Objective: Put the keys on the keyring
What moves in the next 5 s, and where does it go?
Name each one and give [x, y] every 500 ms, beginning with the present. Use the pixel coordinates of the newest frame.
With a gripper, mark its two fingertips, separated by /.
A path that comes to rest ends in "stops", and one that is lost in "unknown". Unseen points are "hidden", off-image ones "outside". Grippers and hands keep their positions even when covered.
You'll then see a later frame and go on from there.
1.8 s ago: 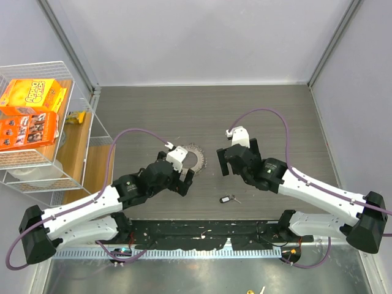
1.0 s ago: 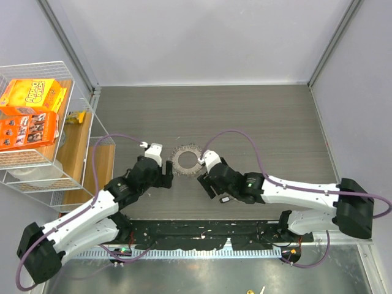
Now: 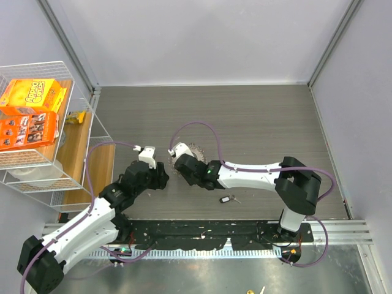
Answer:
large metal keyring disc with small rings: [188, 160] [188, 160] [188, 160] [188, 160] [189, 162] [194, 172] [194, 186] [195, 199] [198, 202] [196, 203] [194, 204]
robot's left gripper: [157, 174]/[167, 175] [159, 174]/[169, 176] [159, 174]/[169, 176] [159, 174]/[169, 176] [159, 174]/[169, 176] [167, 173]/[177, 178] [175, 174]/[181, 184] [189, 181]/[190, 194] [192, 181]/[192, 193] [194, 186]/[193, 190] [194, 190]/[193, 193]
robot's right gripper: [189, 175]/[194, 171] [192, 176]/[196, 172] [193, 178]/[197, 174] [194, 175]/[197, 173] [195, 174]/[196, 174] [199, 170]/[199, 170] [204, 188]/[205, 188] [198, 189]/[198, 188] [195, 190]/[195, 189] [193, 190]/[193, 189] [193, 193]/[193, 192]

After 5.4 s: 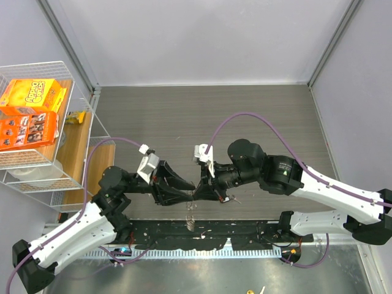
large metal keyring disc with small rings: [191, 206] [196, 208] [195, 207] [196, 203] [197, 201] [195, 200] [195, 199] [193, 200] [191, 200] stops
robot's left gripper: [194, 188]/[193, 197] [194, 190]/[193, 196] [194, 190]/[194, 194] [196, 191]/[196, 191] [195, 187]/[195, 187] [194, 186]/[194, 186] [192, 187]/[192, 187] [188, 187]/[188, 187] stops
robot's right gripper: [193, 197]/[193, 197] [194, 196]/[194, 196] [195, 195]/[195, 195] [197, 193]/[197, 193] [196, 193]/[197, 188] [200, 193]/[201, 185] [200, 194]/[201, 185] [198, 194]/[199, 184] [196, 192]/[196, 183] [193, 192]/[194, 183] [191, 189]/[191, 185]

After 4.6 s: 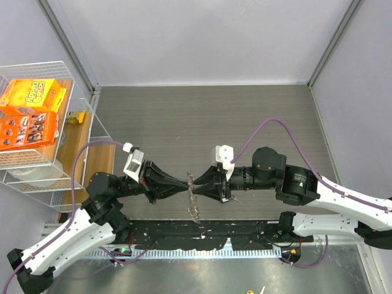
robot's left gripper: [188, 185]/[188, 185] [187, 185]/[187, 185] [186, 181]/[185, 193] [183, 178]/[183, 191] [188, 179]/[188, 191] [190, 187]/[190, 191] [190, 188]/[190, 193] [191, 190]/[191, 191] [191, 191]/[191, 191] [191, 187]/[191, 187] [188, 184]/[188, 184]
robot's right gripper: [193, 191]/[193, 183] [190, 188]/[190, 187] [193, 191]/[193, 190] [193, 187]/[194, 187] [193, 192]/[193, 191] [191, 192]/[191, 191] [191, 192]/[191, 191] [192, 192]/[192, 191] [192, 192]/[192, 192] [194, 192]/[194, 185] [204, 187]/[208, 176]

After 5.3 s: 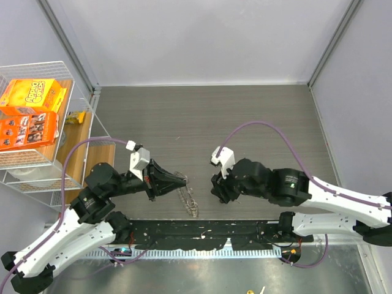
key with black tag: [229, 199] [229, 199] [229, 199] [228, 200] [228, 203] [228, 204] [228, 204] [229, 204] [229, 207] [227, 204] [219, 194]
robot's right gripper: [213, 191]/[219, 182] [225, 191]/[234, 186] [224, 193]/[231, 190] [224, 196]/[232, 192] [227, 195]/[227, 195] [225, 192]/[233, 189] [225, 199]/[233, 195] [223, 201]/[231, 197] [226, 201]/[227, 200] [227, 197]/[227, 197] [220, 188]/[221, 188]

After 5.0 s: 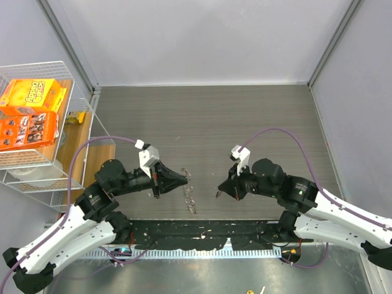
key with black tag: [219, 193] [211, 189] [200, 186] [197, 185] [194, 183] [192, 183] [192, 183] [192, 183] [191, 183] [190, 188] [189, 190]
robot's right gripper: [220, 187]/[220, 187] [210, 181]/[210, 180] [199, 180]/[200, 179] [194, 178]/[194, 177] [192, 177]/[192, 177] [189, 177]/[189, 177] [188, 176]/[189, 176] [189, 175]/[189, 175] [190, 176]/[190, 176] [190, 177]/[191, 174] [194, 178]/[197, 169]

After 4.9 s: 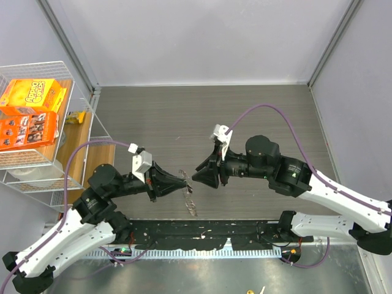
large metal keyring disc with small rings: [188, 193] [189, 198] [188, 200] [187, 202] [186, 203] [185, 203] [189, 201] [189, 202] [181, 205] [179, 206] [178, 206]
key with black tag: [189, 189] [189, 194] [189, 197] [188, 198] [187, 200] [187, 200] [191, 199] [190, 199] [184, 203] stops
robot's left gripper: [186, 183]/[186, 183] [187, 187]/[187, 187] [186, 190]/[186, 190] [185, 191]/[185, 191] [184, 192]/[184, 192] [183, 192]/[183, 192] [184, 187]/[183, 194] [183, 189]/[184, 197] [182, 191]/[182, 198] [181, 198]/[181, 198] [180, 195]/[180, 195]
robot's right gripper: [193, 177]/[196, 169] [197, 195]/[197, 181] [197, 199]/[196, 185] [190, 197]/[189, 186] [187, 194]/[187, 191] [187, 194]/[187, 193] [191, 192]/[191, 191] [190, 194]/[190, 193] [184, 197]/[184, 196] stops

